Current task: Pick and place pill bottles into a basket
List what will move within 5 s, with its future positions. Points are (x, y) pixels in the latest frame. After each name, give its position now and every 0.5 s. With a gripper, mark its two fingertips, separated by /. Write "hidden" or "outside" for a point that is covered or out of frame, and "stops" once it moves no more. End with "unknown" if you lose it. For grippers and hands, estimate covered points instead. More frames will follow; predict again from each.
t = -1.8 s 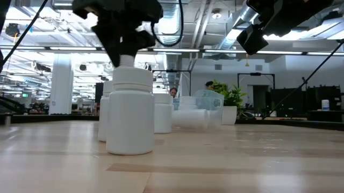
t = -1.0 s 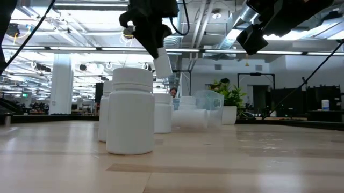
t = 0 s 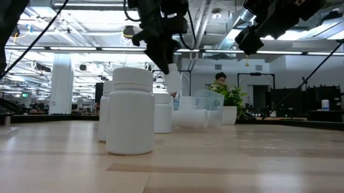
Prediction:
white pill bottle: (173, 78) (171, 88) (171, 88) (171, 88) (171, 101) (170, 112) stops
robot's left gripper: (173, 75)/(168, 75) (173, 84)/(167, 84) (172, 84)/(167, 84) (172, 84)/(167, 83) (173, 84)/(166, 83) (172, 84)/(165, 84) (143, 75)/(132, 71) (138, 63)/(127, 55) (134, 63)/(121, 55) (122, 64)/(108, 54) (110, 61)/(90, 48)

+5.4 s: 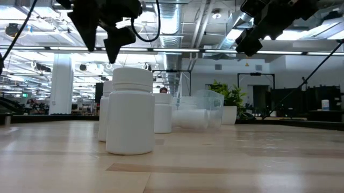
robot's left gripper: (112, 64)/(93, 53) (129, 69)/(114, 62) (131, 78)/(117, 73) (131, 84)/(116, 79) (132, 94)/(118, 90) (130, 101)/(116, 98) (131, 105)/(116, 102) (130, 105)/(119, 103) (128, 104)/(121, 103) (126, 102)/(119, 100) (139, 74)/(133, 72)
robot's right gripper: (249, 39)/(237, 50) (247, 41)/(236, 51) (249, 44)/(238, 54) (247, 46)/(236, 55) (245, 49)/(236, 57) stops

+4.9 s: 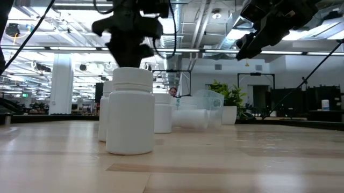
white pill bottle: hidden (154, 65) (169, 67) (177, 74) (179, 76) (178, 76) (177, 78) (177, 81) (177, 84) (176, 87) (176, 96)
robot's left gripper: (134, 79)/(128, 77) (157, 54)/(154, 52) (168, 66)/(165, 64) (179, 69)/(176, 68) (179, 69)/(177, 68) (178, 70)/(177, 69) (177, 70)/(177, 68) (178, 71)/(177, 70) (177, 80)/(176, 79) (177, 80)/(176, 79) (173, 90)/(172, 89)
robot's right gripper: (248, 50)/(237, 58) (248, 50)/(237, 58) (247, 50)/(237, 58) (247, 52)/(237, 59) (248, 53)/(237, 60) (249, 54)/(238, 61) (249, 54)/(238, 61) (249, 54)/(238, 61) (252, 56)/(241, 63) stops

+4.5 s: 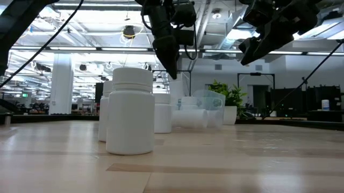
white pill bottle: (176, 87) (176, 96) (176, 105) (176, 110) stops
robot's left gripper: (177, 80)/(176, 79) (173, 90)/(172, 89) (176, 89)/(175, 88) (175, 89)/(173, 88) (162, 58)/(158, 54) (141, 37)/(134, 27) (115, 26)/(102, 10) (106, 23)/(94, 7) (140, 36)/(129, 22) (140, 54)/(124, 45) (134, 63)/(111, 53)
robot's right gripper: (253, 57)/(242, 64) (253, 57)/(242, 64) (254, 57)/(243, 64) (254, 57)/(243, 64) (252, 56)/(242, 64) (242, 47)/(237, 60) (240, 41)/(237, 56) (237, 42)/(237, 55) (245, 41)/(241, 53) (249, 40)/(243, 52) (250, 42)/(244, 53)

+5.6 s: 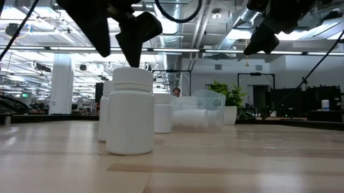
white pill bottle: (115, 112) (115, 112) (115, 112) (115, 112) (117, 106) (120, 91) (122, 76) (136, 58) (164, 46) (184, 53) (195, 62)
robot's left gripper: (137, 67)/(109, 56) (135, 78)/(106, 69) (140, 92)/(111, 86) (137, 99)/(108, 93) (139, 99)/(112, 93) (131, 98)/(114, 93) (129, 80)/(113, 74) (143, 43)/(133, 37) (171, 40)/(166, 36) (187, 47)/(182, 45) (199, 54)/(194, 52)
robot's right gripper: (251, 42)/(245, 54) (250, 41)/(244, 53) (249, 40)/(243, 52) (250, 40)/(244, 52) (250, 41)/(244, 52) (250, 41)/(244, 52) (249, 40)/(243, 52) (248, 38)/(242, 50) (248, 38)/(242, 50) (243, 43)/(239, 53) (239, 47)/(237, 56)

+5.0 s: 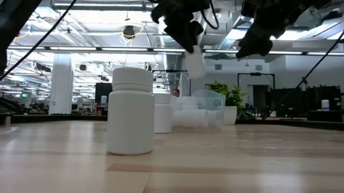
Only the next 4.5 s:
white pill bottle: (195, 62) (200, 72) (201, 78) (198, 91) (197, 104) (197, 108) stops
robot's left gripper: (199, 54)/(194, 52) (205, 65)/(200, 63) (206, 66)/(201, 63) (204, 80)/(199, 79) (202, 94)/(197, 93) (203, 95)/(197, 93) (204, 91)/(196, 89) (206, 79)/(199, 78) (209, 80)/(201, 80) (209, 80)/(202, 80)

